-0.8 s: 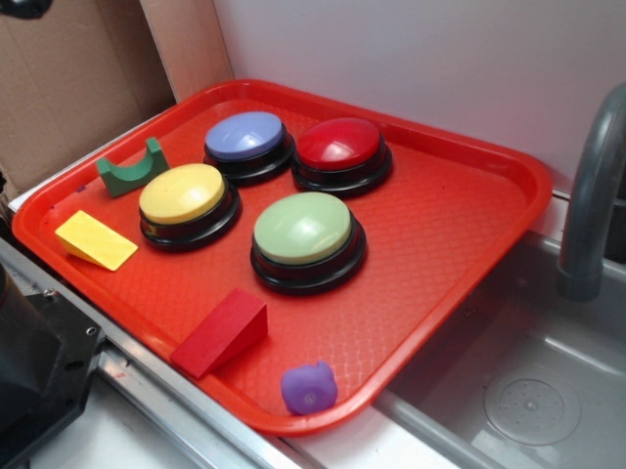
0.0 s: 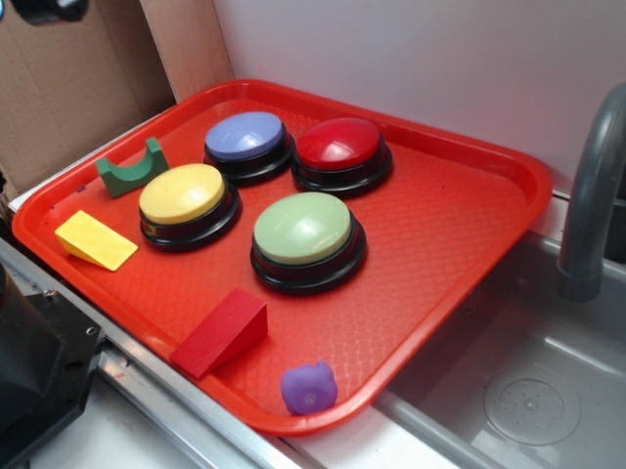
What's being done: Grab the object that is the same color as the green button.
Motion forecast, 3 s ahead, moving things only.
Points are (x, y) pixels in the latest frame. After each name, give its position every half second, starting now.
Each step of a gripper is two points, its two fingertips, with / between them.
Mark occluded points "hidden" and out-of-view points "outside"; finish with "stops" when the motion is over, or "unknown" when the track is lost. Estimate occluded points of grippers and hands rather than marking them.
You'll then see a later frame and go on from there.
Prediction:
green arch block: (133, 170) (133, 170) (133, 170) (133, 170) (135, 169) (141, 163) (115, 115)
robot's right gripper: outside/(66, 27) (35, 67)/(99, 60) (64, 115)/(117, 115) (87, 158)/(135, 160) (103, 182)/(149, 184) (113, 183)/(150, 185) (85, 136)/(127, 132)

